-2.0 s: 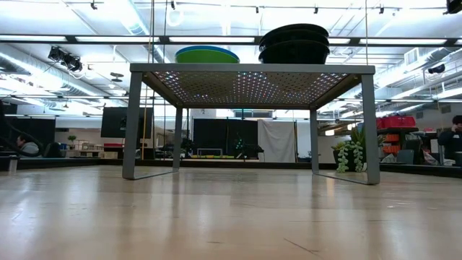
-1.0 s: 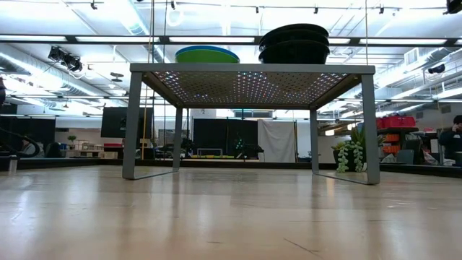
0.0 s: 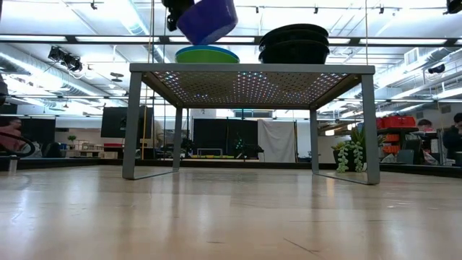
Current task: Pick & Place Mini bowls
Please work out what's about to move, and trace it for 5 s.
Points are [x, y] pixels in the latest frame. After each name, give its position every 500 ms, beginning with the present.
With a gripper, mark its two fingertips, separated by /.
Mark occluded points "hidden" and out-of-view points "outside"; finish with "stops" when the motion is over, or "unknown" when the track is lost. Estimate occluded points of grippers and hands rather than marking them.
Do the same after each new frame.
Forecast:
purple bowl: [207, 19] [200, 24] [207, 13] [205, 13] [207, 21] [209, 30] [206, 34] [204, 36] [206, 38] [207, 47] [208, 55]
robot's left gripper: [199, 28]/[199, 28] [201, 30]/[201, 30] [205, 16]/[205, 16] [184, 30]/[184, 30] [189, 33]/[189, 33] [191, 43]/[191, 43] [188, 49]/[188, 49] [189, 50]/[189, 50] [192, 53]/[192, 53] [191, 54]/[192, 52] [192, 55]/[195, 49]

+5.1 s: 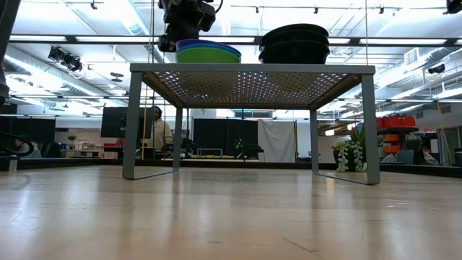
robot's left gripper: [192, 54]/[195, 48] [190, 46]/[193, 40] [209, 26]/[209, 24] [217, 28]/[217, 28] [210, 16]/[210, 16] [208, 21]/[208, 21] [205, 28]/[205, 28] [205, 28]/[205, 28] [199, 35]/[199, 35] [195, 42]/[195, 42] [192, 50]/[192, 50]

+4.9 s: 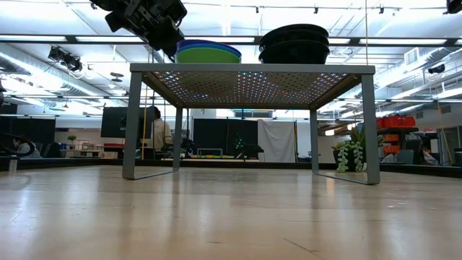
robot's left gripper: [193, 49]/[193, 49] [190, 54]/[190, 54] [190, 53]/[190, 53] [189, 33]/[189, 33] outside outside outside outside [120, 6]/[120, 6] [114, 19]/[114, 19] [111, 41]/[111, 41]

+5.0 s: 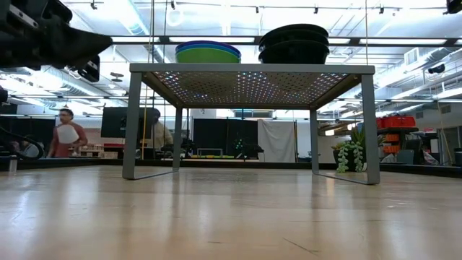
robot's left gripper: [111, 41]/[111, 41] [106, 55]/[106, 55] [110, 60]/[108, 58] stops
robot's right gripper: outside outside outside outside outside outside outside [377, 11]/[377, 11] [367, 22]/[367, 22] [361, 51]/[361, 51] [360, 64]/[360, 64]

